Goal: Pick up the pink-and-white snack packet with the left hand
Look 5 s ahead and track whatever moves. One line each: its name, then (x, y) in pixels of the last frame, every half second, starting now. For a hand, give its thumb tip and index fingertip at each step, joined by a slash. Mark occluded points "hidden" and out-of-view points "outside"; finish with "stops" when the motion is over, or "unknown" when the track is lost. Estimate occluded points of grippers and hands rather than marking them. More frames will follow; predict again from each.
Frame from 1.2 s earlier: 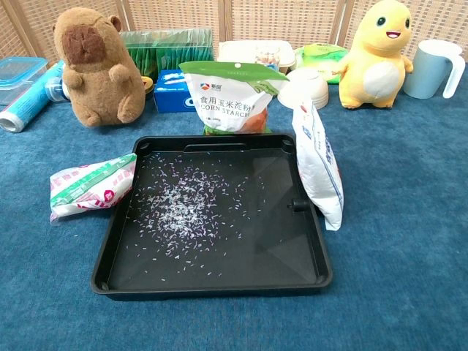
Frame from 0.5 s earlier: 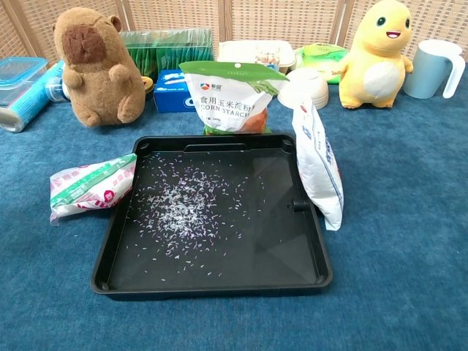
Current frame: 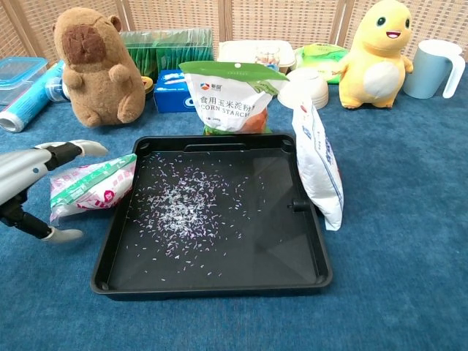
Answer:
pink-and-white snack packet: (92, 188) (89, 196) (80, 193) (70, 170) (66, 147) (82, 143) (91, 139) (107, 147) (95, 138) (76, 142) (79, 162)
left five-fingered robot hand: (83, 234)/(108, 152) (96, 226)/(106, 170) (87, 210)/(95, 172) (73, 178)/(91, 150) (67, 146)/(95, 131) (81, 137)/(104, 128) (90, 129)/(109, 118) (106, 135)/(126, 124) (90, 137)/(116, 119) (82, 154)/(95, 121) (94, 178)/(95, 123)

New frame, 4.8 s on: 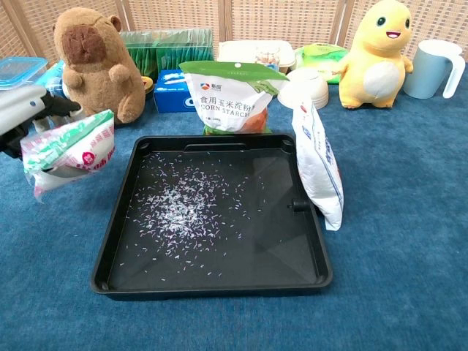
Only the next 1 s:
pink-and-white snack packet: (69, 151) (94, 177) (94, 184)
left five-fingered robot hand: (88, 170)/(83, 126) (102, 190)/(113, 119) (34, 174)/(48, 91)

